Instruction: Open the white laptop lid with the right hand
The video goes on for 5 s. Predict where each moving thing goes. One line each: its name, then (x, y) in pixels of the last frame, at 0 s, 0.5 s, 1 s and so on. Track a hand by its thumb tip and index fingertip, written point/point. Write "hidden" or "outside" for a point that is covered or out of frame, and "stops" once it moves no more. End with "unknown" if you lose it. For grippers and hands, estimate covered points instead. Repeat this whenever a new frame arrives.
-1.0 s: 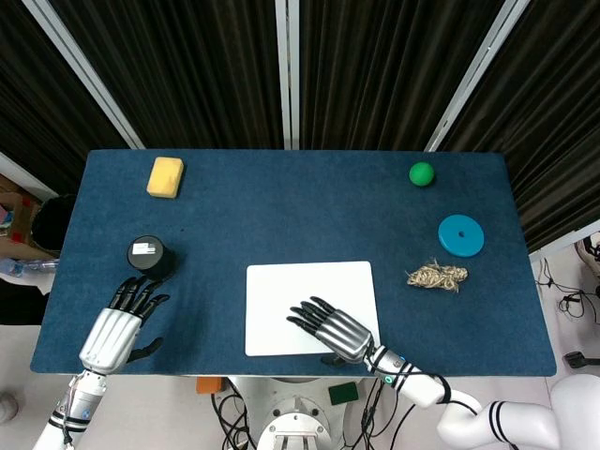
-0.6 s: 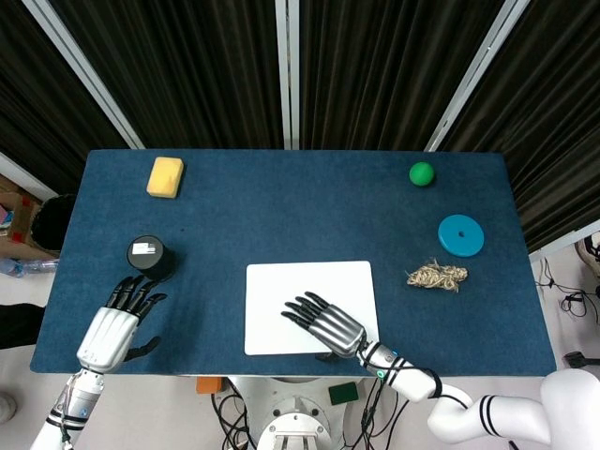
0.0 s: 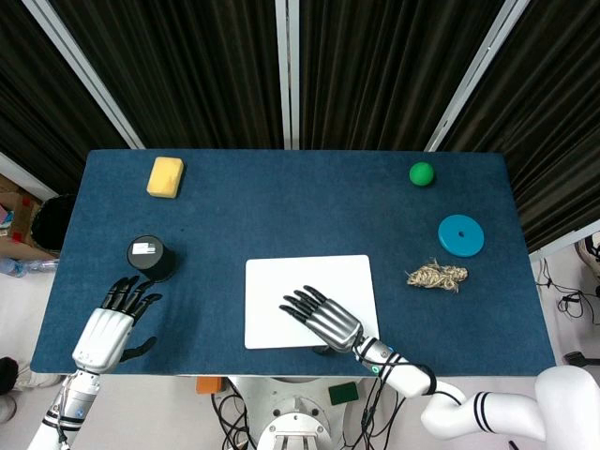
white laptop: (310, 302) (308, 292) (305, 282) (303, 278) (302, 276) (302, 274) (302, 271) (302, 269) (303, 266) (301, 248) (303, 240)
left robot hand: (155, 338)/(161, 296) (160, 349)/(169, 307) (184, 364)/(196, 322) (210, 365)/(226, 325) (226, 359)/(244, 321) (235, 353)/(254, 318) (236, 348)/(256, 316) (236, 345)/(258, 317) (236, 345)/(258, 317) (233, 348)/(256, 319) (230, 351)/(251, 319)
right robot hand: (312, 348)/(279, 307) (310, 336)/(277, 297) (303, 323)/(271, 287) (300, 317)/(267, 281) (299, 315)/(266, 280) (298, 313)/(266, 279) (298, 307)/(267, 273) (303, 291)/(275, 254) (319, 256)/(297, 210) (346, 193)/(337, 153) (355, 182)/(352, 135)

